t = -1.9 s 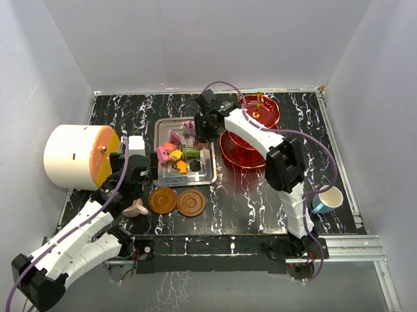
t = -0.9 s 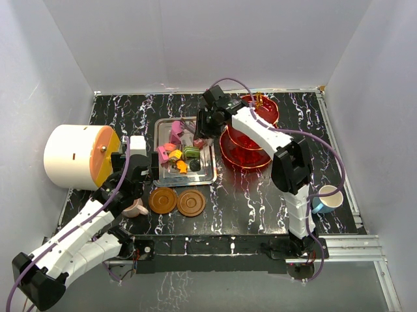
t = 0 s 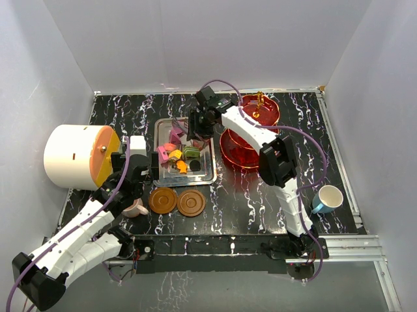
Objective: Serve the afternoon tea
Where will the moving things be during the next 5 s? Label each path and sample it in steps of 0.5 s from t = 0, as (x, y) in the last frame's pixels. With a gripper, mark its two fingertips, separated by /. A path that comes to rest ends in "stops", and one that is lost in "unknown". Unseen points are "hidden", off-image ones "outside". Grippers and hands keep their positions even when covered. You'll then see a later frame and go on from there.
metal serving tongs: (190, 134) (189, 136) (188, 136) (189, 132) (192, 127) (197, 132) (200, 135) (198, 133) (197, 135) (196, 137) (199, 133)
round pink cupcake: (177, 128) (176, 129) (168, 129) (167, 125) (173, 118) (180, 126) (183, 131) (180, 131) (179, 130) (178, 129) (182, 127)
robot's right gripper: (188, 140)/(197, 141) (186, 144)/(194, 145) (185, 143)/(191, 144) (185, 142)/(189, 143) (193, 132)/(197, 132) (202, 139)/(207, 139) (198, 144)/(204, 144) (195, 140)/(203, 140) (195, 142)/(202, 142) (193, 145)/(199, 146) (199, 134)/(205, 134)

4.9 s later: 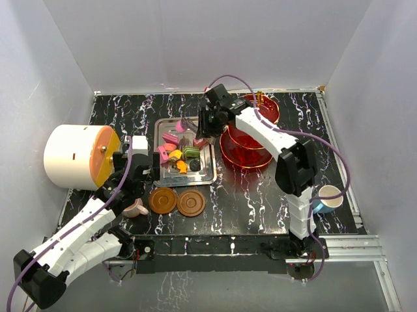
metal serving tongs: (197, 131) (202, 138) (225, 156) (235, 162) (236, 165) (232, 168) (224, 171) (220, 170) (228, 170) (232, 168) (237, 167)
robot's right gripper: (197, 138)/(203, 138) (200, 145)/(207, 143) (221, 161)/(228, 158) (236, 166)/(242, 163) (237, 169)/(242, 165) (236, 172)/(240, 168) (226, 174)/(232, 169) (220, 173)/(227, 169) (231, 179)/(237, 179) (229, 175)/(234, 175) (233, 173)/(238, 173)

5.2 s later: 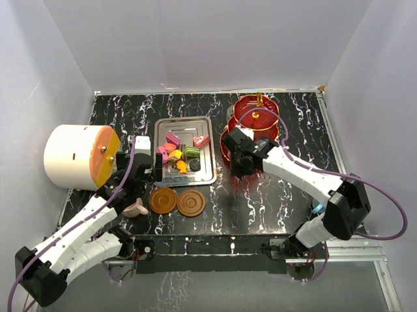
metal serving tongs: (237, 166) (229, 164) (222, 161) (204, 147) (193, 145) (185, 149) (186, 151) (187, 150) (186, 147) (196, 138) (194, 140)
magenta cake slice: (173, 138) (173, 138) (173, 138) (173, 138) (173, 138) (173, 138) (173, 137) (172, 136) (171, 134) (183, 128) (179, 132)
salmon-orange pastry: (169, 147) (169, 147) (169, 147) (169, 147) (169, 147) (169, 147) (170, 145) (170, 142) (169, 140) (178, 132) (173, 135)
robot's left gripper: (129, 166)/(155, 166) (129, 166)/(155, 167) (129, 166)/(155, 166) (123, 167)/(148, 166) (120, 165)/(147, 163) stops
robot's right gripper: (234, 174)/(239, 174) (232, 172)/(238, 172) (221, 169)/(228, 169) (205, 157)/(213, 155) (197, 159)/(205, 156) (190, 157)/(197, 153) (189, 158)/(196, 152) (192, 157)/(199, 152) (190, 156)/(195, 152) (199, 145)/(205, 146) (192, 147)/(197, 148)

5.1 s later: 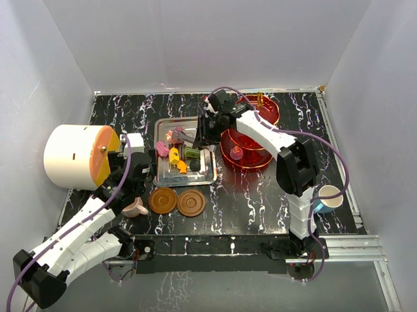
metal serving tongs: (194, 140) (189, 134) (184, 125) (183, 133) (188, 136) (186, 133) (186, 136) (186, 135) (189, 133) (189, 137) (185, 143)
magenta cake slice: (179, 133) (177, 132) (173, 133) (174, 132) (173, 131) (170, 131) (170, 132) (172, 130) (179, 127) (180, 126) hidden
salmon-orange pastry: (172, 136) (167, 133) (160, 129) stops
robot's right gripper: (194, 147)/(199, 148) (197, 129)/(206, 130) (187, 134)/(196, 132) (188, 141)/(197, 139) (185, 144)/(193, 144) (184, 139)/(193, 142) (181, 141)/(189, 144) (181, 142)/(187, 145) (191, 136)/(198, 136) (191, 148)/(198, 145) (186, 152)/(195, 146)

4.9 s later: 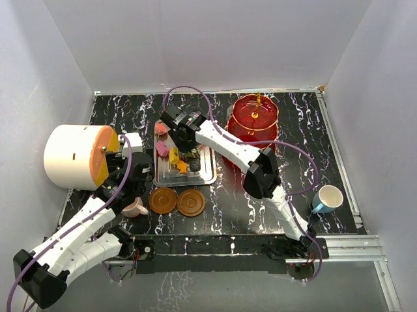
metal serving tongs: (186, 144) (184, 143) (182, 142) (183, 143) (184, 143) (187, 144) (197, 144) (222, 160) (248, 169) (263, 168) (264, 165)
magenta cake slice: hidden hidden (175, 140) (176, 140) (177, 141) (179, 141) (188, 135) (214, 145) (240, 155) hidden hidden
robot's right gripper: (188, 152)/(196, 146) (183, 147)/(192, 143) (181, 144)/(191, 142) (183, 150)/(193, 148) (184, 152)/(191, 150) (183, 147)/(190, 145) (194, 150)/(201, 149) (222, 173)/(230, 173) (247, 176)/(255, 178) (255, 171)/(262, 175) (258, 163)/(264, 167)

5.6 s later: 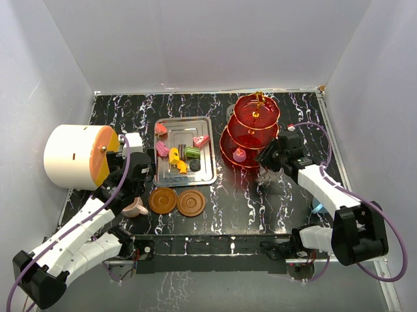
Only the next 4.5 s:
metal serving tongs: (265, 161) (267, 160) (267, 159) (264, 152) (265, 149) (267, 151) (269, 155) (264, 164) (235, 157) (210, 151)
robot's right gripper: (256, 158)/(261, 162) (261, 162)/(267, 166) (261, 162)/(268, 166) (256, 154)/(263, 157) (261, 152)/(267, 155) (260, 156)/(268, 159) (262, 157)/(272, 162) (260, 169)/(269, 173) (226, 183)/(235, 183) (206, 157)/(216, 157)

